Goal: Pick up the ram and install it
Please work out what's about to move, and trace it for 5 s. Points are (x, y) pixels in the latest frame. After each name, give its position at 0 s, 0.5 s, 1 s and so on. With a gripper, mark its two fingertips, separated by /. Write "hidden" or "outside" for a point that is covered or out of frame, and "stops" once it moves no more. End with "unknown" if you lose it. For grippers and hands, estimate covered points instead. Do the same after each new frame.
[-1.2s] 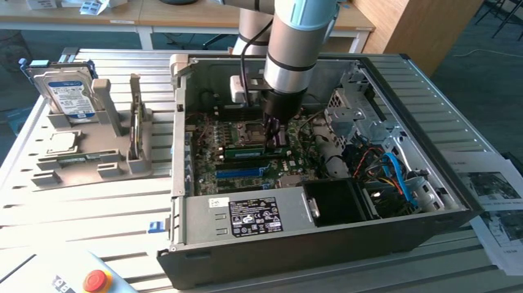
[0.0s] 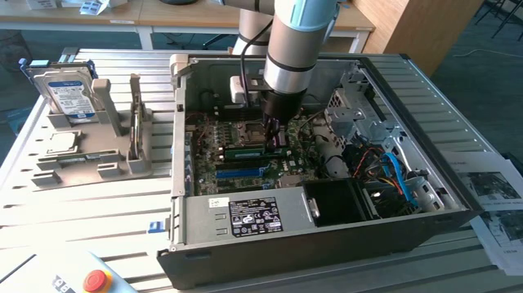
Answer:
gripper: (267, 152)/(268, 152) (267, 152)/(268, 152) (267, 150)/(268, 154) (267, 149)/(268, 155) (267, 149)/(268, 154) (267, 146)/(269, 152) (268, 144)/(269, 149) (268, 142)/(270, 147) (269, 139)/(270, 145) (270, 136)/(271, 141) (271, 131)/(272, 137)

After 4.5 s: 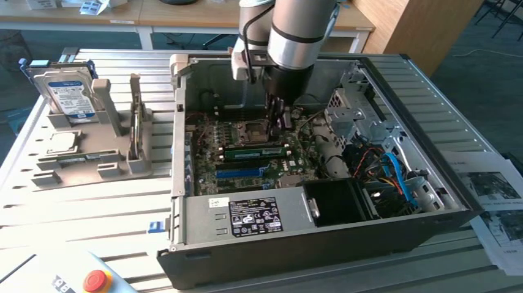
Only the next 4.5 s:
gripper: (270, 136)/(271, 141) (271, 131)/(272, 137) (272, 127)/(273, 133) (273, 123)/(274, 129) (274, 119)/(275, 125) (275, 115)/(276, 121) stops

